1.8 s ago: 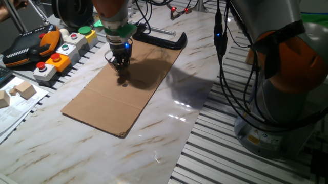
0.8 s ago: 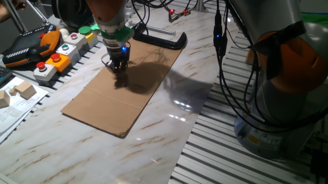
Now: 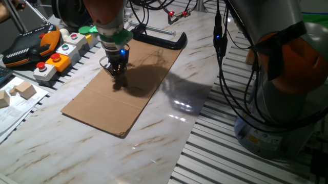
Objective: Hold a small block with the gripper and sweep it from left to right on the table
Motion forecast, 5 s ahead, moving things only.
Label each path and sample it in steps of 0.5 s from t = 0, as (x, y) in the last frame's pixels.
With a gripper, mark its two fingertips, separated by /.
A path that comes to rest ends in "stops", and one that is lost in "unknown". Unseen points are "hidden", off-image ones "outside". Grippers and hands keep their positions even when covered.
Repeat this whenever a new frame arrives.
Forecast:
small wooden block: (118, 76) (118, 77) (117, 78) (116, 79) (116, 80) stops
gripper: (117, 77)/(122, 73) (116, 78)/(121, 74) (115, 80)/(120, 76) (114, 81)/(119, 77) stops

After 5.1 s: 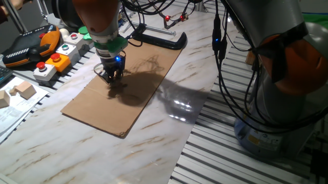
small wooden block: (114, 82) (114, 82) (114, 82) (113, 84) (111, 85) (110, 87) (108, 89) (106, 90) (105, 92) (104, 93) (102, 94)
gripper: (113, 84)/(118, 79) (113, 84)/(118, 79) (112, 85)/(117, 80) (111, 86)/(115, 82) (109, 87)/(114, 83) (108, 89)/(113, 84) (106, 90)/(111, 86) (105, 92)/(110, 88) (103, 94)/(109, 90) (102, 95)/(108, 91) (101, 97)/(106, 92)

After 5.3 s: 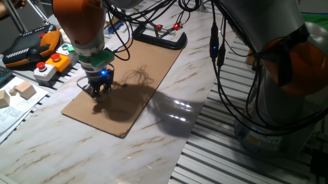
small wooden block: (101, 95) (100, 97) (99, 100) (98, 102) (97, 104) (96, 106) (96, 107) (96, 108) (96, 110) stops
gripper: (100, 98)/(105, 93) (99, 100)/(105, 96) (98, 102)/(104, 98) (97, 104)/(103, 99) (95, 107)/(101, 102) (94, 108)/(100, 104) (94, 110)/(100, 105) (93, 111)/(99, 106) (93, 113)/(100, 108) (94, 115)/(100, 110) (95, 115)/(101, 110)

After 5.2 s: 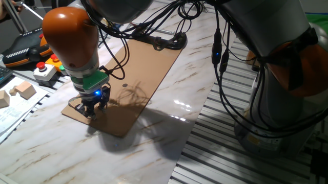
gripper: (94, 115)/(101, 110) (94, 115)/(101, 110) (94, 115)/(101, 110) (94, 115)/(101, 110) (93, 115)/(102, 109) (93, 113)/(102, 107) (93, 112)/(102, 107) (93, 112)/(102, 106) (93, 110)/(102, 105) (94, 106)/(102, 100) (98, 92)/(105, 87)

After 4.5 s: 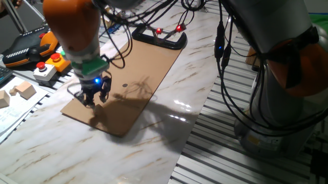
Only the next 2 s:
gripper: (93, 107)/(102, 102) (97, 94)/(105, 89) (103, 80)/(109, 75) (111, 73)/(114, 70) (116, 71)/(116, 71)

